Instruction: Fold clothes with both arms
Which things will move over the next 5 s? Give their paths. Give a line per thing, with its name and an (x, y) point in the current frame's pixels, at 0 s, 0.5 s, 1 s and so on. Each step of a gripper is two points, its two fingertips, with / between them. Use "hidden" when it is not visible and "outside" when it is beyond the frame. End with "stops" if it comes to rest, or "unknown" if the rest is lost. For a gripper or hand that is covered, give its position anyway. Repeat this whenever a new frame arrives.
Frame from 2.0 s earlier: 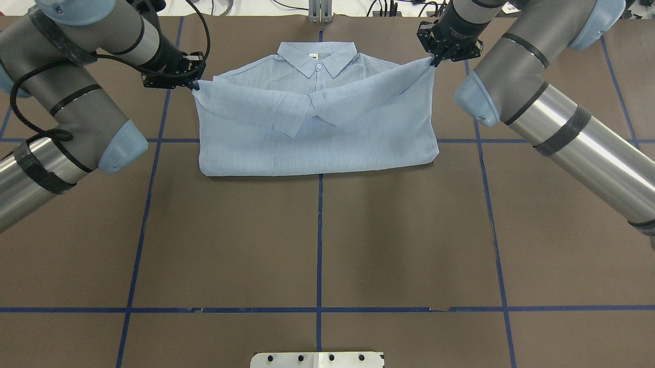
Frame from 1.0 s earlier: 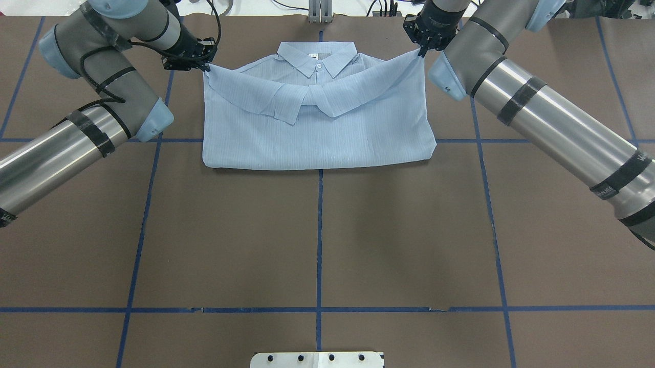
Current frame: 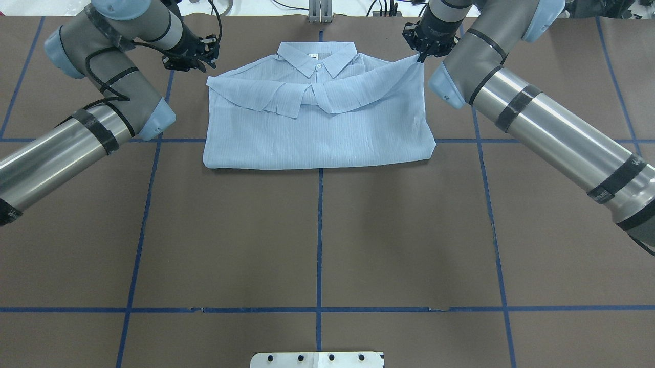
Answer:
light blue shirt: (318, 111) (318, 111) (318, 111) (318, 111) (318, 111) (321, 113) (368, 145) (411, 209) (416, 232) (417, 246) (417, 246)
robot's left gripper: (208, 68)/(211, 67) (191, 70)/(222, 57) (187, 69)/(219, 55) (187, 68)/(219, 54) (185, 70)/(218, 56) (184, 71)/(215, 59) (183, 71)/(213, 58) (181, 74)/(211, 60) (187, 86)/(218, 71) (229, 123)/(262, 108) (278, 170)/(312, 155)
robot's right gripper: (420, 60)/(421, 60) (414, 64)/(433, 70) (408, 105)/(443, 112) (409, 136)/(443, 141) (414, 142)/(436, 145) (431, 148)/(431, 148) (485, 197)/(486, 197) (505, 313)/(505, 313) (448, 352)/(465, 350) (416, 266)/(457, 267) (423, 218)/(464, 223)

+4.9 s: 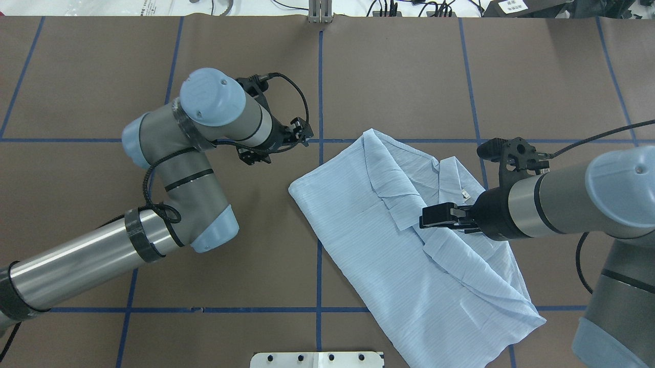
light blue shirt: (417, 246) (417, 246) (417, 246) (417, 246) (416, 244) (386, 224) (340, 192) (333, 178) (331, 173) stops
robot's left gripper: (273, 163)/(308, 148) (287, 194)/(321, 182) (289, 201)/(318, 191) (293, 201)/(315, 193) (306, 194)/(306, 194) (275, 146)/(275, 146) (261, 96)/(261, 96) (270, 74)/(270, 74) (241, 68)/(262, 64) (209, 80)/(244, 74) (198, 94)/(236, 87)
robot's right gripper: (422, 221)/(463, 226) (424, 214)/(465, 220) (424, 214)/(465, 219) (425, 212)/(466, 218) (427, 209)/(468, 215) (427, 206)/(468, 213) (428, 204)/(469, 211) (429, 203)/(470, 210) (414, 200)/(454, 206) (375, 203)/(416, 205) (349, 222)/(389, 215)

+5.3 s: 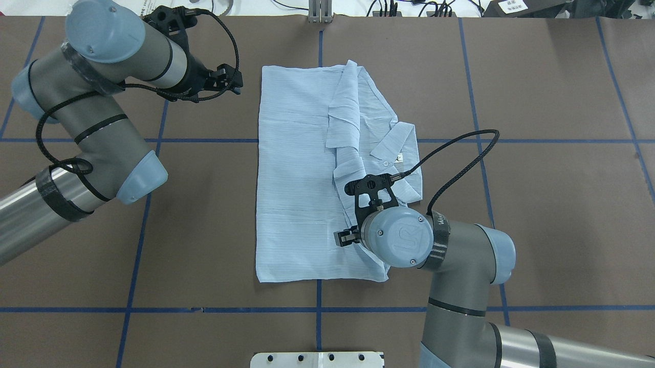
robot's left gripper: (199, 98)/(237, 91) (203, 106)/(240, 99) (205, 107)/(242, 100) (207, 109)/(244, 102) (210, 108)/(248, 102) (212, 110)/(250, 103) (212, 110)/(250, 103) (211, 111)/(249, 104) (211, 112)/(249, 105) stops
robot's right gripper: (349, 233)/(387, 224) (350, 248)/(387, 237) (354, 250)/(390, 239) (364, 241)/(400, 230) (393, 227)/(429, 217) (440, 223)/(477, 211) (400, 193)/(438, 182) (363, 176)/(399, 165) (353, 171)/(388, 160) (360, 172)/(394, 159) (380, 165)/(414, 152)

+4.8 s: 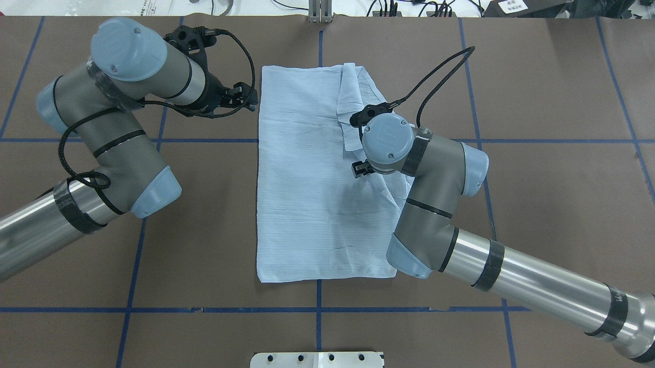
robot's left gripper: (214, 113)/(252, 107) (221, 116)/(258, 109) (224, 116)/(262, 108) (242, 136)/(280, 129) (269, 209)/(307, 199) (258, 264)/(295, 251) (248, 273)/(283, 262) (251, 279)/(281, 269) (256, 280)/(279, 273) (260, 279)/(276, 274) (265, 276)/(269, 275)
robot's right gripper: (368, 170)/(402, 158) (408, 152)/(441, 138) (433, 142)/(467, 127) (420, 144)/(456, 133) (418, 183)/(457, 179) (407, 212)/(448, 211) (404, 217)/(445, 216) stops

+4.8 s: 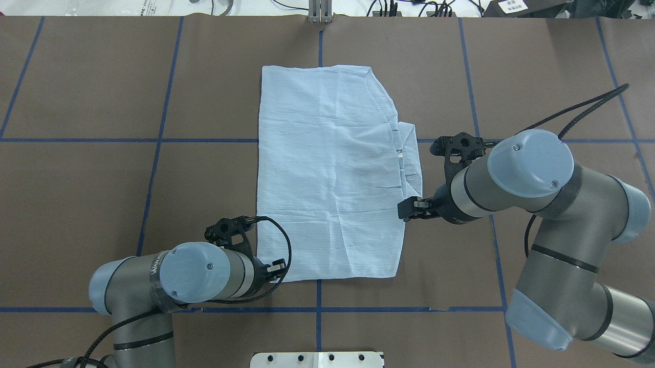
robot's left gripper: (262, 278)/(274, 275) (268, 273)/(269, 273) (275, 270)/(276, 270) stops
robot's right gripper: (406, 217)/(447, 217) (405, 217)/(447, 217) (388, 238)/(429, 244) (377, 261)/(416, 277) (366, 259)/(400, 282) (360, 255)/(393, 280) (361, 260)/(393, 285) (359, 261)/(392, 286) (361, 262)/(393, 287) stops

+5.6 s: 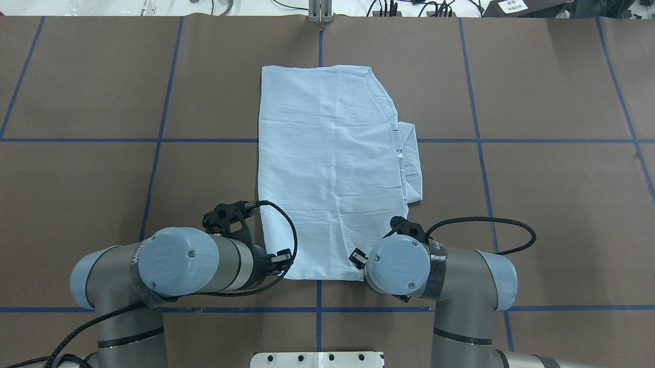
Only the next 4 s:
light blue shirt: (332, 175) (332, 176) (332, 179) (333, 182) (329, 227) (323, 246) (322, 238) (322, 224) (321, 211)
robot's left gripper: (277, 268)/(278, 268) (277, 267)/(278, 267) (278, 267)/(278, 267) (285, 275)/(285, 275) (289, 325)/(290, 325) (276, 349)/(277, 349) (268, 252)/(269, 251) (272, 197)/(272, 197) (278, 179)/(278, 178)
robot's right gripper: (366, 270)/(386, 285) (372, 275)/(379, 280) (369, 273)/(370, 274) (363, 275)/(363, 275) (355, 320)/(355, 320) (357, 331)/(358, 331) (355, 261)/(356, 261) (357, 191)/(358, 192) (353, 160)/(353, 160)

